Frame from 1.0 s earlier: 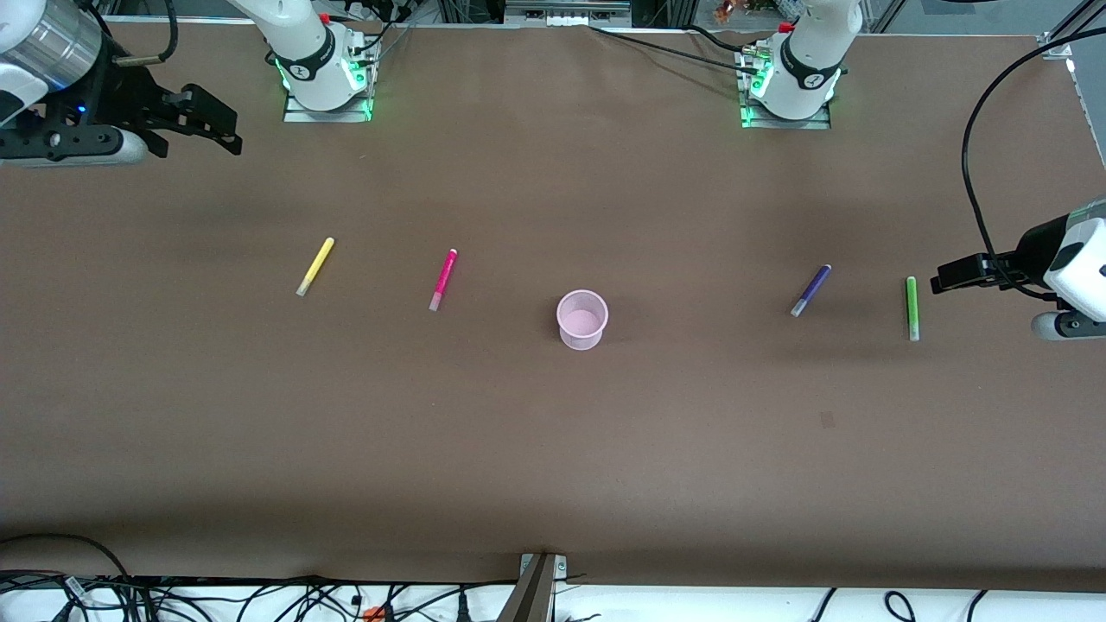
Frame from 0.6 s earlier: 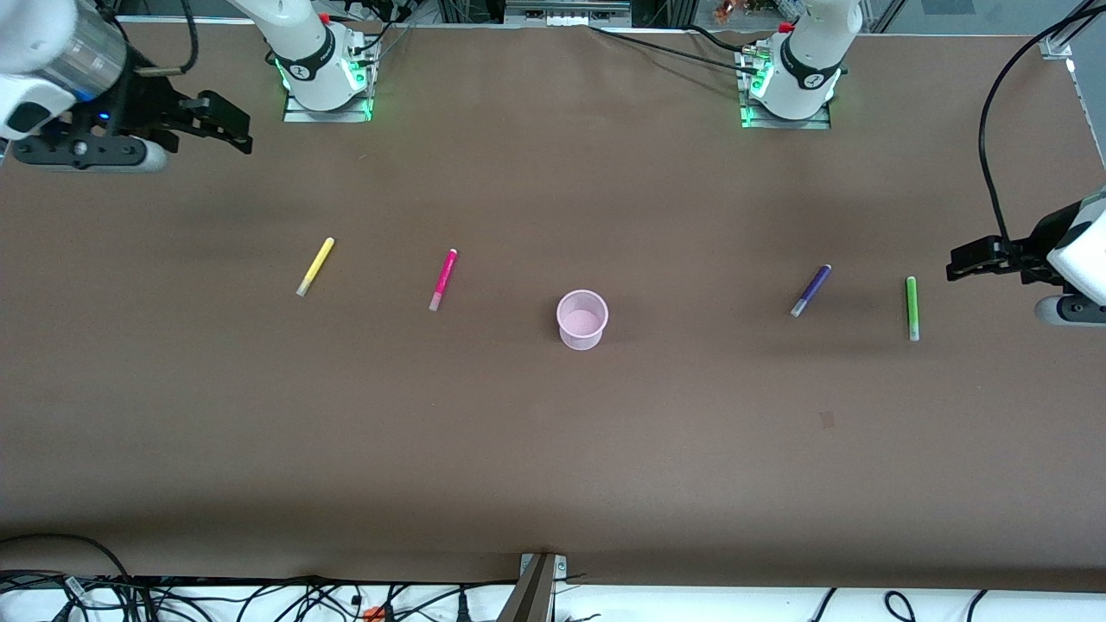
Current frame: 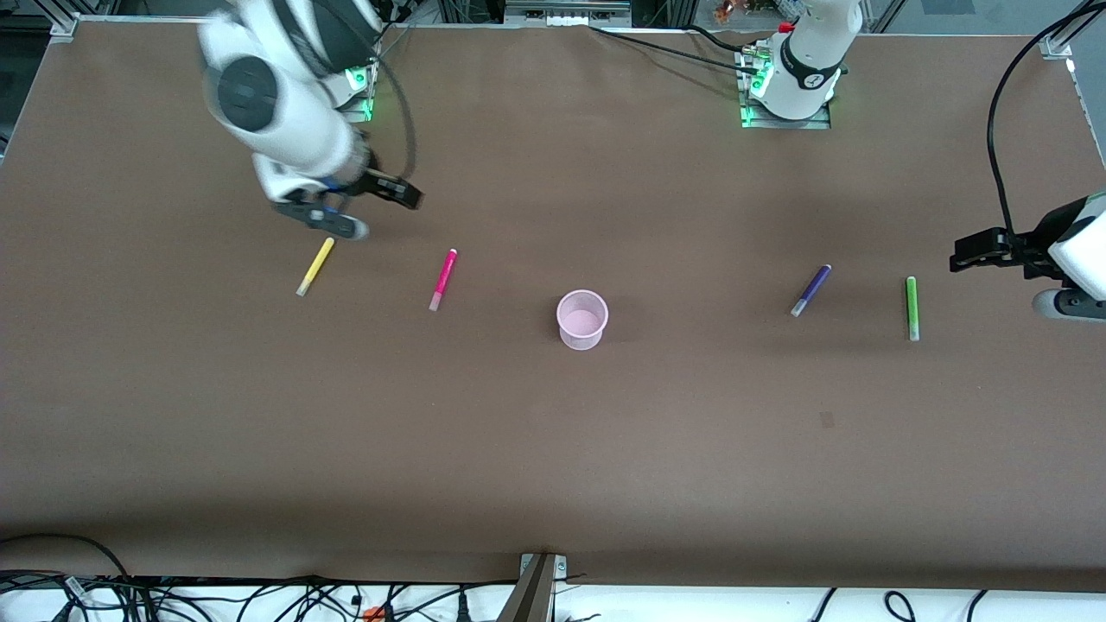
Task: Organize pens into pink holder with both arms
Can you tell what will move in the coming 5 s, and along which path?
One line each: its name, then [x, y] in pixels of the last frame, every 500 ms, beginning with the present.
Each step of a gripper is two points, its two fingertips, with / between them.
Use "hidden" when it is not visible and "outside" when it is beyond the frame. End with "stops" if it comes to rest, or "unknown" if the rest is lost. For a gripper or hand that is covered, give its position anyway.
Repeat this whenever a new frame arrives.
pink pen: [442, 280] [442, 280] [442, 280] [442, 280] [441, 279] [493, 270] [564, 276] [588, 288] [588, 299] [588, 309] [588, 313]
purple pen: [810, 290] [810, 290] [810, 290] [810, 290] [810, 290] [810, 290] [810, 290] [810, 292] [809, 295] [807, 298] [763, 302]
robot's left gripper: [953, 263]/[1021, 270] [890, 286]/[945, 271] [845, 322]/[868, 279] [859, 327]/[847, 281] [829, 310]/[812, 268] [820, 309]/[804, 269] [820, 310]/[805, 274] [816, 300]/[812, 292] [824, 301]/[821, 293] [823, 302]/[819, 293] [773, 292]/[771, 282]
robot's right gripper: [363, 185]/[411, 204] [435, 207]/[471, 228] [436, 229]/[469, 246] [441, 247]/[459, 256] [449, 252]/[456, 256] [522, 220]/[529, 226] [593, 246]/[597, 254] [625, 253]/[628, 261] [624, 274]/[627, 283] [589, 276]/[604, 310] [490, 253]/[529, 283]

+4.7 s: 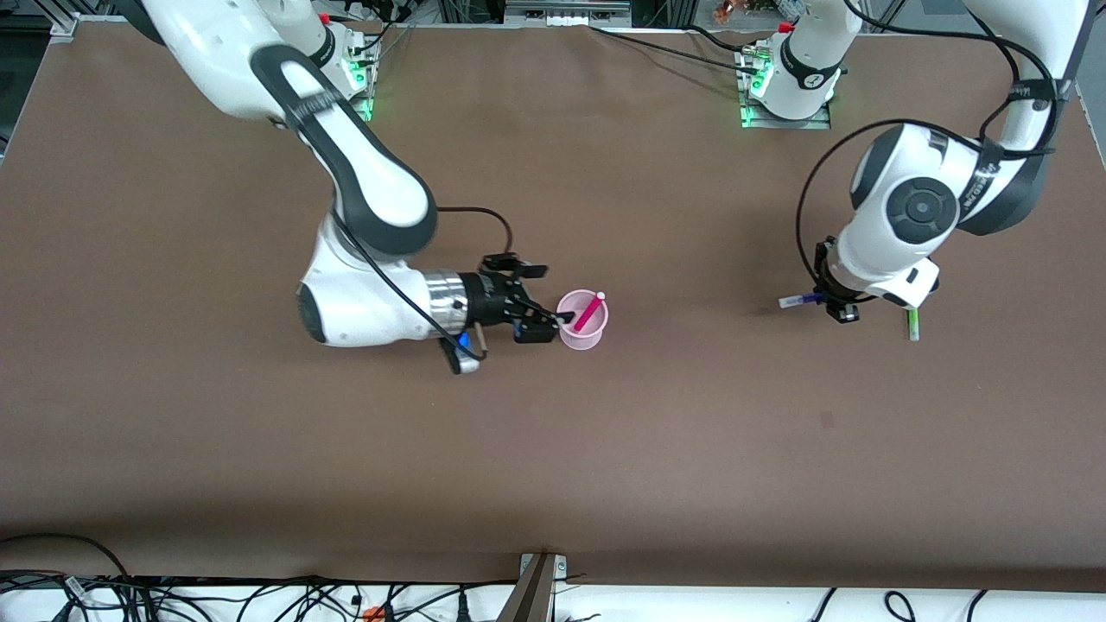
purple pen: [807, 299] [736, 304] [666, 310] [631, 314] [613, 315] [605, 314] [591, 319] [582, 327] stops
robot's left gripper: [818, 301]/[816, 292] [737, 285]/[737, 275] [647, 305]/[650, 297] [617, 327]/[622, 320] [603, 318]/[608, 311] [600, 318]/[604, 311] [595, 323]/[606, 308] [604, 335]/[622, 303] [700, 338]/[725, 293] [827, 310]/[878, 268] [918, 265]/[981, 253]
robot's right gripper: [548, 272]/[573, 313] [423, 242]/[468, 263] [224, 190]/[284, 192] [158, 180]/[226, 180] [152, 204]/[220, 206] stops

